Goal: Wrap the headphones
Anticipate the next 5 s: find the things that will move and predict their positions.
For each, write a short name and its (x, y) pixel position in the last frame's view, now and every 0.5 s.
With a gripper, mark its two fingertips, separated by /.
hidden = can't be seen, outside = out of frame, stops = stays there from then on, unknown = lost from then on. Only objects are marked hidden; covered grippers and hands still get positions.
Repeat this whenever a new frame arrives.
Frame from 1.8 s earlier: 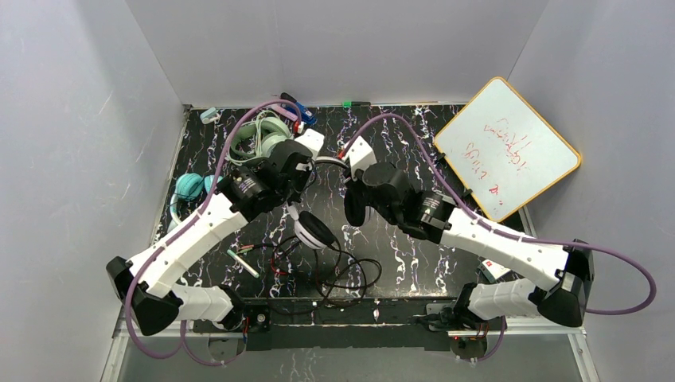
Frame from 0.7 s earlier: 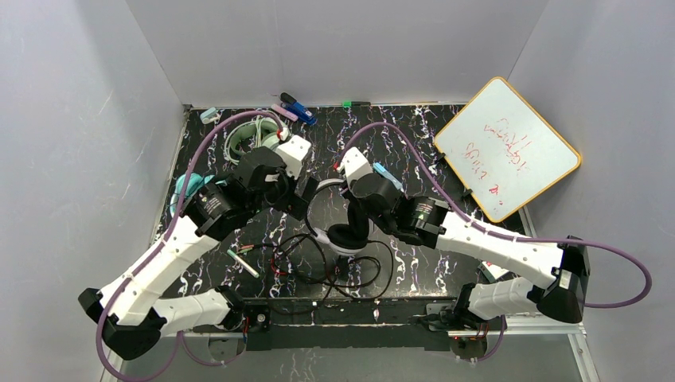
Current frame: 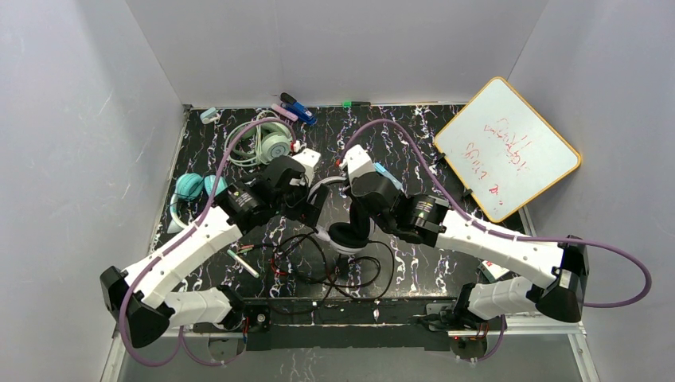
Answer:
white and black wired headphones: (341, 218) (341, 213) (330, 210) (324, 208) (321, 210) (319, 211) (317, 207) (316, 207) (317, 211) (317, 215) (318, 219)
robot's left gripper: (289, 200)/(318, 213) (297, 203)/(317, 205) (292, 191)/(294, 192) (283, 181)/(285, 181) (284, 187)/(286, 188) (288, 187)/(290, 187) (288, 188)/(290, 188) (277, 188)/(279, 188) (283, 201)/(285, 201) (286, 238)/(287, 237) (287, 246)/(299, 237)
robot's right gripper: (357, 191)/(362, 188) (359, 190)/(365, 187) (352, 189)/(357, 186) (344, 193)/(350, 190) (342, 200)/(347, 198) (343, 200)/(349, 198) (344, 203)/(371, 195) (351, 216)/(382, 202) (350, 228)/(378, 215) (353, 230)/(381, 220) (359, 231)/(388, 222)

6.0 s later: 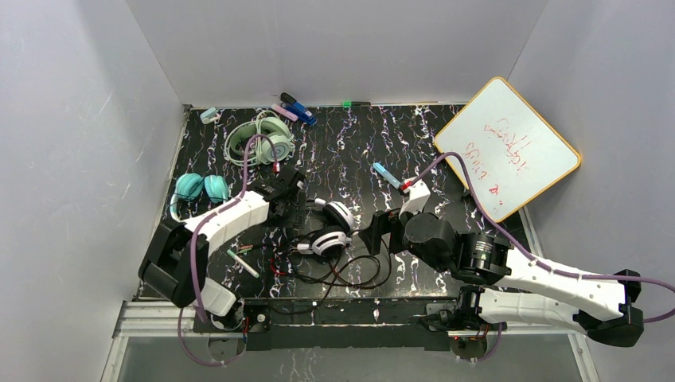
white and black wired headphones: (320, 227) (321, 225) (322, 223) (324, 221) (325, 220) (327, 218) (328, 216) (328, 217) (327, 219) (325, 216) (315, 201)
robot's left gripper: (276, 226)/(297, 227) (284, 226)/(292, 226) (285, 205)/(286, 205) (275, 194)/(276, 194) (281, 201)/(282, 201) (282, 200)/(284, 201) (270, 198)/(292, 200) (283, 205)/(295, 205) (290, 208)/(291, 208) (282, 202)/(284, 202) (283, 200)/(285, 199)
robot's right gripper: (360, 231)/(388, 222) (360, 231)/(388, 222) (360, 232)/(387, 220) (353, 227)/(382, 211) (333, 190)/(360, 175) (322, 194)/(336, 183) (340, 188)/(342, 188) (341, 191)/(343, 190) stops

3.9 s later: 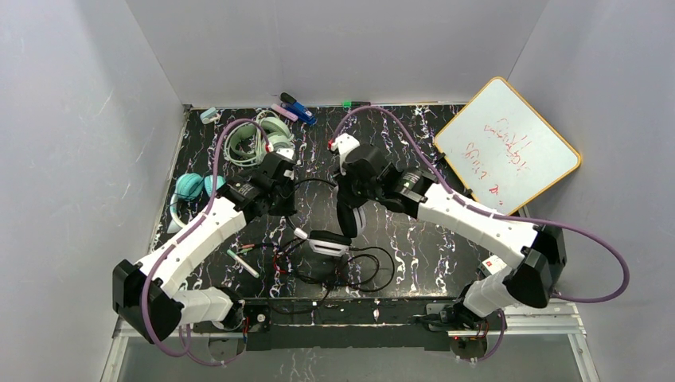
white and black wired headphones: (327, 219) (325, 217) (317, 205) (303, 183) (299, 177) (307, 190) (314, 203) (314, 210) (313, 214) (312, 216) (309, 187)
robot's left gripper: (289, 208)/(291, 208) (284, 203)/(286, 203) (282, 201)/(284, 201) (251, 179)/(253, 178) (264, 175)/(266, 175) (280, 184)/(283, 184) (283, 190)/(286, 190) (280, 192)/(282, 192) (280, 191)/(282, 191) (276, 191)/(278, 191) (267, 170)/(269, 169)
robot's right gripper: (342, 194)/(344, 193) (341, 193)/(343, 191) (340, 196)/(342, 194) (351, 209)/(351, 209) (349, 215)/(362, 205) (325, 188)/(352, 174) (329, 176)/(334, 173) (334, 188)/(335, 187) (336, 197)/(338, 196) (334, 202)/(335, 201) (339, 230)/(339, 230)

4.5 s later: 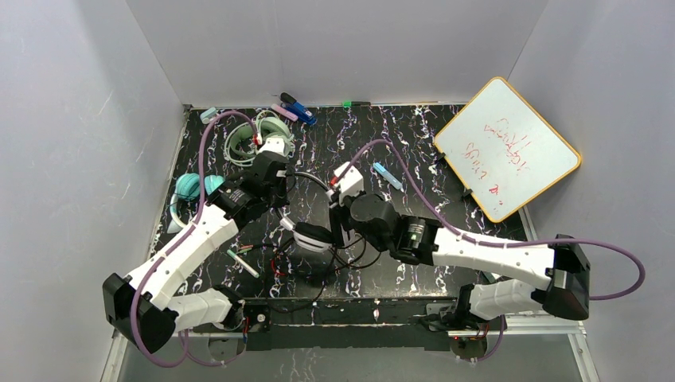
white and black wired headphones: (312, 216) (309, 184) (310, 175) (313, 177) (316, 180) (319, 183) (322, 185) (325, 188) (328, 190) (331, 193) (334, 196)
robot's left gripper: (276, 191)/(279, 191) (268, 170)/(270, 169) (275, 174)/(278, 174) (285, 182)/(288, 183) (282, 179)/(298, 182) (278, 192)/(307, 188) (294, 212)/(321, 202) (301, 200)/(305, 198) (301, 195)/(305, 193) stops
robot's right gripper: (334, 202)/(336, 201) (339, 229)/(339, 229) (333, 201)/(361, 184) (321, 179)/(343, 169) (335, 175)/(340, 173) (356, 176)/(362, 174) (356, 171)/(362, 170) (351, 176)/(356, 175) (355, 180)/(360, 179) stops

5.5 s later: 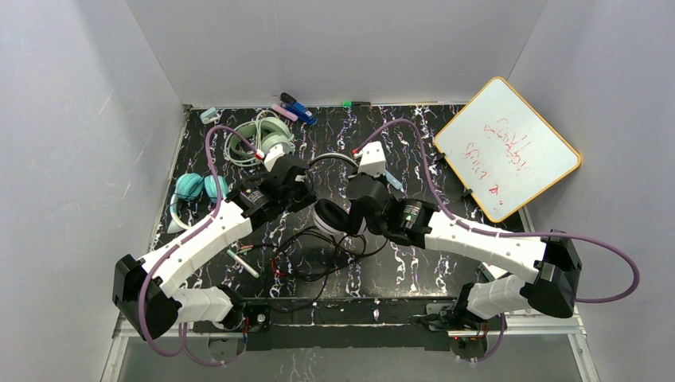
white and black wired headphones: (337, 198) (338, 195) (339, 192) (340, 189) (340, 185) (341, 182) (342, 179) (342, 175) (343, 172) (344, 169) (345, 166)
robot's left gripper: (311, 196)/(315, 194) (312, 194)/(316, 192) (312, 194)/(317, 192) (311, 195)/(316, 193) (304, 191)/(308, 188) (305, 190)/(309, 188) (301, 195)/(306, 195) (300, 192)/(305, 193) (303, 185)/(307, 187) stops
robot's right gripper: (360, 181)/(366, 180) (349, 185)/(376, 179) (346, 183)/(378, 175) (355, 177)/(387, 170) (362, 176)/(394, 168) (370, 174)/(402, 168) (360, 176)/(388, 165) (344, 188)/(367, 174) (339, 188)/(360, 175) (342, 203)/(359, 190) (343, 197)/(353, 189)

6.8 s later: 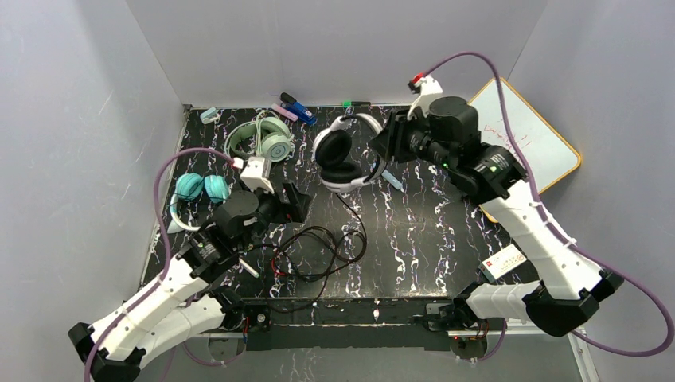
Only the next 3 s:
white and black wired headphones: (347, 154) (349, 109) (347, 94) (346, 85) (346, 83) (350, 87) (355, 83)
robot's left gripper: (284, 192)/(311, 195) (309, 200)/(334, 201) (306, 192)/(332, 194) (315, 189)/(340, 193) (331, 196)/(339, 198) (358, 192)/(358, 192) (390, 212)/(391, 212)
robot's right gripper: (370, 142)/(381, 140) (383, 101)/(394, 103) (386, 82)/(396, 86) (391, 69)/(400, 74) (391, 66)/(400, 71) (392, 75)/(400, 81) (400, 74)/(407, 81)

